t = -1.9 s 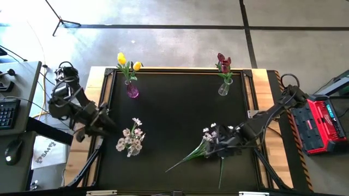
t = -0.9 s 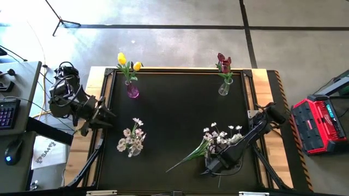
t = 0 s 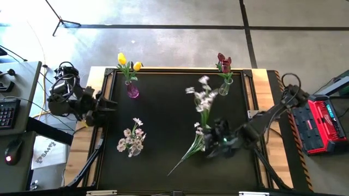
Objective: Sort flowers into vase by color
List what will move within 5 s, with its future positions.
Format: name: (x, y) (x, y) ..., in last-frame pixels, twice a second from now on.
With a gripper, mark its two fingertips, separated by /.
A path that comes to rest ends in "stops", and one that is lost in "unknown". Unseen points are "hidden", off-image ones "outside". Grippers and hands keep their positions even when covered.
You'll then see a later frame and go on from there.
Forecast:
large white flower sprig: (203, 106) (183, 85) (164, 81) (142, 76) (134, 76) (133, 79) (132, 80) (131, 85) (130, 88) (126, 87) (119, 87)
left gripper: (118, 103)/(117, 111) (117, 101)/(115, 109) (115, 94)/(113, 103) (117, 95)/(115, 104) (125, 99)/(121, 109) (133, 97)/(130, 108) (140, 99)/(139, 108) (144, 103)/(144, 108) (142, 104)/(142, 107) (137, 104)/(137, 106) (129, 103)/(129, 106)
right gripper: (203, 131)/(205, 128) (178, 112)/(179, 109) (161, 108)/(162, 106) (145, 105)/(145, 102) (139, 107)/(139, 104) (139, 109)/(139, 107) (139, 110)/(139, 107) (139, 110)/(139, 107) (140, 110)/(139, 103) (145, 106)/(146, 98) (154, 101)/(157, 93)

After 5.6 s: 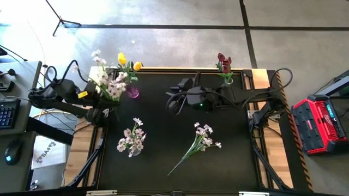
large white flower sprig: (110, 86) (111, 102) (97, 115) (106, 122) (118, 130) (126, 137) (122, 139) (119, 138) (118, 137) (117, 135) (119, 132)
left gripper: (120, 102)/(119, 105) (118, 112)/(117, 114) (111, 127)/(109, 130) (117, 131)/(115, 133) (125, 136)/(123, 138) (132, 139)/(129, 142) (128, 138)/(126, 141) (126, 137)/(124, 139) (125, 132)/(118, 139) (119, 123)/(110, 134) (119, 110)/(110, 123)
right gripper: (165, 94)/(170, 88) (173, 96)/(178, 90) (173, 94)/(178, 90) (172, 103)/(178, 100) (173, 107)/(178, 103) (173, 109)/(179, 105) (175, 113)/(181, 109) (180, 119)/(185, 114) (183, 128)/(188, 123) (184, 145)/(190, 139) (190, 158)/(191, 149)

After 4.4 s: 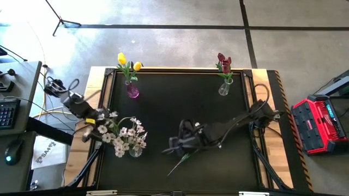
white flower sprig: (197, 145) (197, 145) (199, 148) (200, 149) (200, 148) (200, 148) (200, 147) (198, 143) (197, 139) stops
left gripper: (119, 125)/(111, 136) (119, 113)/(110, 126) (118, 100)/(114, 112) (117, 93)/(115, 104) (117, 91)/(117, 102) (119, 89)/(120, 101) (120, 88)/(123, 99) (119, 86)/(122, 96) (117, 83)/(122, 93) (117, 85)/(122, 94) (119, 91)/(121, 101)
right gripper: (184, 143)/(190, 137) (187, 157)/(191, 148) (200, 163)/(194, 151) (206, 170)/(194, 154) (204, 170)/(192, 155) (200, 165)/(190, 155) (196, 161)/(189, 154) (193, 155)/(187, 149) (190, 150)/(185, 144) (189, 148)/(184, 141) (191, 151)/(184, 141)

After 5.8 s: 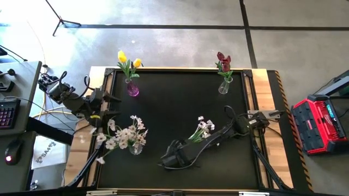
white flower sprig: (196, 136) (196, 136) (196, 136) (186, 126) (174, 115) (152, 94) (122, 88) (112, 94) (111, 91) (111, 87) (108, 88)
left gripper: (122, 101)/(121, 113) (122, 102)/(120, 113) (121, 103)/(119, 114) (121, 102)/(119, 113) (120, 100)/(119, 112) (119, 93)/(117, 106) (122, 92)/(120, 106) (126, 95)/(123, 108) (128, 97)/(127, 104) (127, 97)/(126, 100) (121, 99)/(120, 101)
right gripper: (194, 157)/(183, 141) (198, 160)/(187, 142) (193, 150)/(187, 139) (186, 140)/(181, 135) (178, 129)/(175, 128) (166, 113)/(166, 110) (143, 100)/(143, 98) (134, 102)/(134, 100) (133, 105)/(133, 102) (137, 97)/(139, 92) (148, 94)/(153, 88)

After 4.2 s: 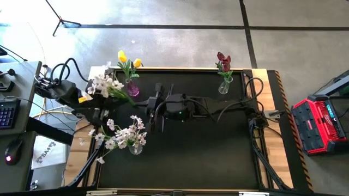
large white flower sprig: (109, 139) (109, 139) (109, 139) (109, 140) (109, 141) (107, 144) (106, 148) (104, 151) (103, 145) stops
white flower sprig: (111, 88) (111, 85) (105, 90) (111, 100) (113, 105) (111, 107) (111, 116) (112, 122) (109, 133) (110, 131) (112, 128)
clear vase with pale flowers: (135, 136) (135, 136) (135, 136) (135, 136) (135, 138) (132, 141) (129, 145) (124, 147) (120, 145) stops
left gripper: (129, 98)/(128, 101) (126, 96)/(125, 99) (117, 101)/(116, 103) (121, 110)/(120, 113) (121, 115)/(120, 118) (119, 118)/(117, 120) (118, 126)/(116, 128) (119, 132)/(117, 134) (117, 138)/(115, 140) (118, 136)/(114, 139) (120, 127)/(107, 136)
right gripper: (133, 105)/(133, 102) (140, 92)/(144, 85) (153, 96)/(160, 90) (158, 94)/(165, 89) (161, 92)/(168, 88) (161, 91)/(168, 87) (160, 91)/(167, 87) (160, 91)/(167, 88) (160, 93)/(167, 89) (158, 97)/(165, 92) (157, 101)/(165, 95)

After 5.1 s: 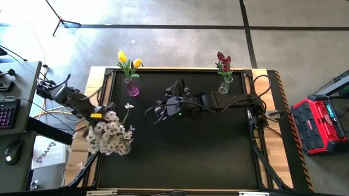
white flower sprig: (112, 128) (107, 126) (108, 122) stops
left gripper: (120, 124)/(106, 136) (105, 112)/(90, 125) (99, 95)/(92, 107) (100, 79)/(99, 86) (104, 82)/(103, 87) (108, 85)/(108, 87) (113, 88)/(112, 90) (112, 90)/(112, 92) (115, 97)/(114, 99) (118, 103)/(117, 105) (123, 107)/(123, 108)
right gripper: (156, 101)/(165, 96) (157, 109)/(165, 102) (160, 107)/(167, 101) (178, 105)/(183, 100) (192, 103)/(195, 99) (205, 101)/(206, 99) (210, 102)/(210, 100) (210, 101)/(211, 99) (212, 102)/(213, 100) (219, 100)/(220, 99) (220, 100)/(221, 99)

